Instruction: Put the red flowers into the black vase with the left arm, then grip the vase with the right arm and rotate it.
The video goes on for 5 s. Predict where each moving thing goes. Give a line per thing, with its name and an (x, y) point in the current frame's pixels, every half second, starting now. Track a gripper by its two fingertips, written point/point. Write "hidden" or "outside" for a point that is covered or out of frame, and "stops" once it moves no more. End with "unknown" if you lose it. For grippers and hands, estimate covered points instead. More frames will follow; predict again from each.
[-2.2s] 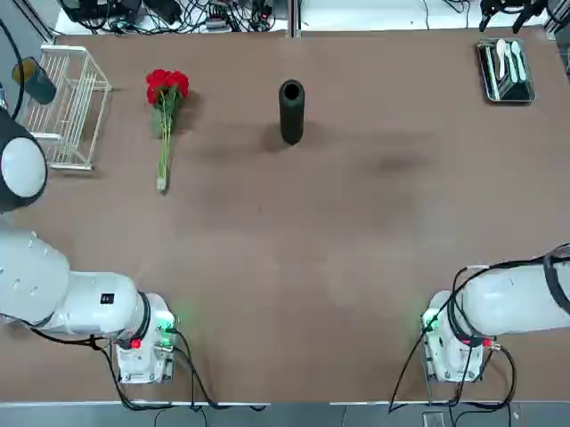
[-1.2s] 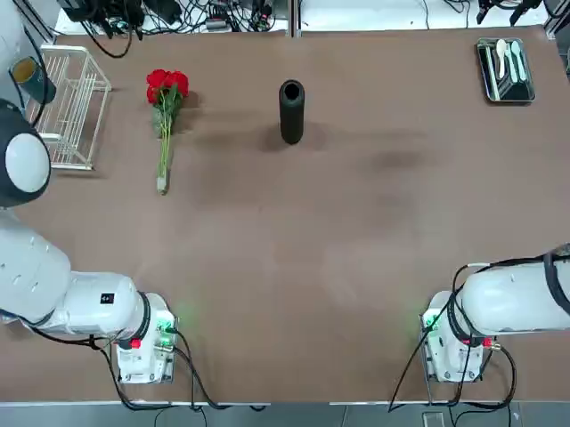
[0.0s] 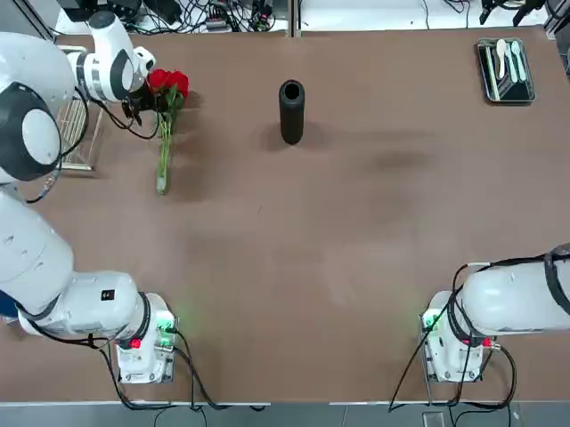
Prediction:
red rose bouquet: (166, 121) (166, 121) (165, 121) (161, 116) (156, 104) (151, 69) (169, 39) (187, 9) hidden hidden hidden
left gripper: (141, 123)/(169, 116) (149, 140)/(176, 132) (156, 146)/(174, 141) (159, 138)/(167, 136) (156, 126)/(164, 124) (157, 77)/(165, 73) (172, 45)/(179, 40) (187, 13)/(194, 8) outside outside outside

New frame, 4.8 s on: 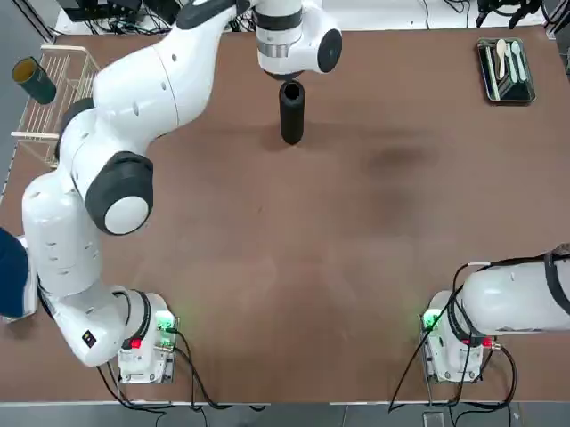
red rose bouquet: hidden hidden (276, 11) (279, 18) (281, 28) (282, 41) (285, 52) (287, 57) stops
left gripper: outside (283, 13)/(290, 12) (283, 29)/(290, 28) (284, 46)/(291, 45) (285, 58)/(292, 56) (285, 70)/(292, 68) (286, 79)/(293, 77) (287, 83)/(295, 81) stops
right gripper: (477, 28)/(510, 29) (473, 25)/(506, 27) (474, 19)/(509, 21) (476, 13)/(510, 16) (475, 11)/(509, 12) (472, 6)/(507, 7) (470, 4)/(505, 5) stops

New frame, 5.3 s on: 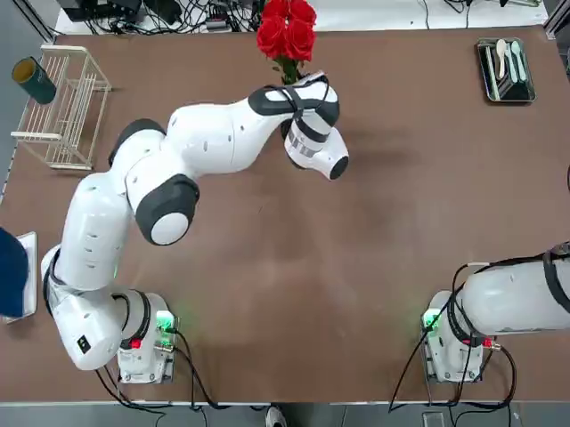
red rose bouquet: (289, 61) (289, 67) (291, 71) (295, 71) (298, 68) (299, 68) (299, 67) (298, 67) hidden (299, 68) (299, 68)
left gripper: (289, 87)/(296, 85) (289, 90)/(297, 89) (290, 94)/(297, 92) (287, 97)/(303, 92) (282, 98)/(311, 89) (286, 98)/(314, 89) (291, 92)/(320, 83) (292, 71)/(323, 62) (273, 29)/(306, 20) outside outside
right gripper: (468, 6)/(502, 7) (467, 7)/(502, 7) (466, 7)/(501, 8) (466, 8)/(499, 9) (465, 8)/(498, 10) (464, 9)/(498, 10) (464, 10)/(497, 10) (461, 13)/(494, 14) (458, 16)/(491, 18) (453, 15)/(486, 20) (427, 23)/(457, 31)

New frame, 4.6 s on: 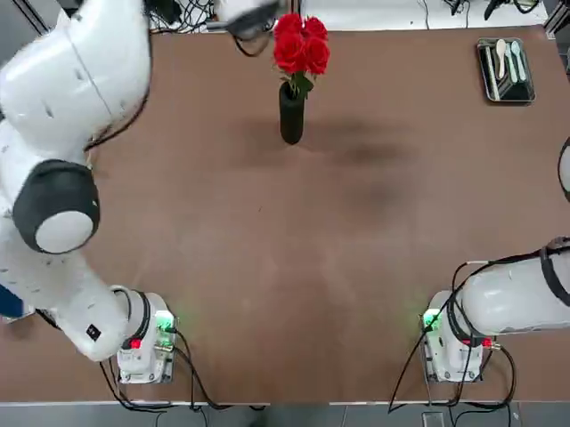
red rose bouquet: (299, 68) (299, 68) (299, 68) (299, 68) (296, 68) (293, 68) (290, 69) (287, 71) (283, 72) stops
right gripper: (452, 15)/(485, 20) (420, 25)/(450, 34) (372, 45)/(397, 56) (330, 68)/(354, 81) (321, 76)/(345, 89) (315, 81)/(339, 93) (309, 87)/(334, 98) (302, 91)/(327, 103) (295, 94)/(321, 106) stops

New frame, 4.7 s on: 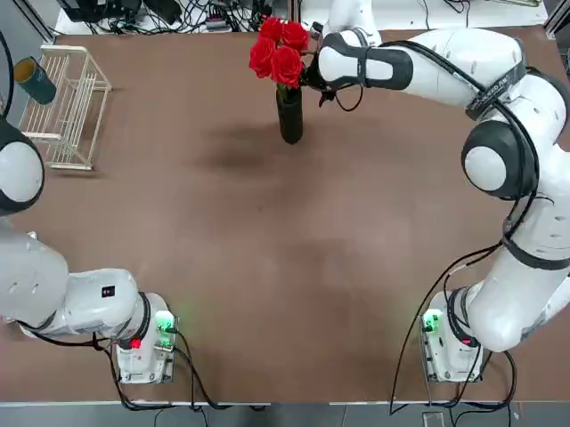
right gripper: (292, 94)/(320, 107) (293, 93)/(320, 106) (293, 92)/(320, 104) (290, 89)/(317, 102) (287, 91)/(314, 105) (282, 92)/(309, 106) (282, 94)/(306, 106) (283, 95)/(305, 104) (285, 94)/(306, 104) (286, 94)/(308, 104) (292, 97)/(313, 106)

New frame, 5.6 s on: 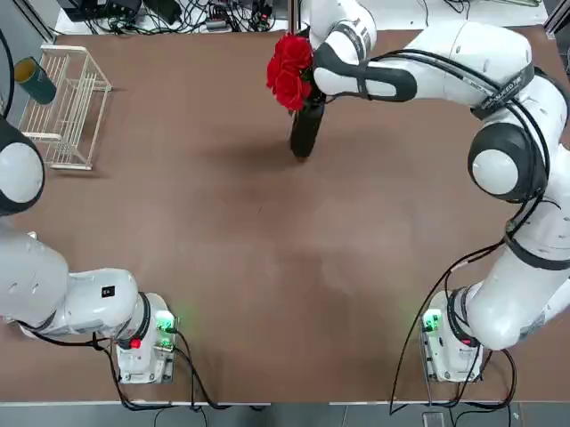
red rose bouquet: (293, 87) (293, 96) (293, 103) (293, 106) (295, 104) (299, 99) (301, 94) (304, 90) (307, 85) (309, 81) (310, 79)
black vase: (307, 123) (309, 117) (310, 115) (312, 117) (314, 115) (316, 114) stops
right gripper: (300, 101)/(322, 109) (300, 101)/(322, 108) (300, 102)/(322, 108) (299, 104)/(325, 111) (299, 102)/(328, 109) (300, 96)/(330, 105) (302, 91)/(332, 99) (304, 83)/(334, 92) (307, 73)/(337, 82) (310, 60)/(340, 69) (312, 52)/(342, 61)

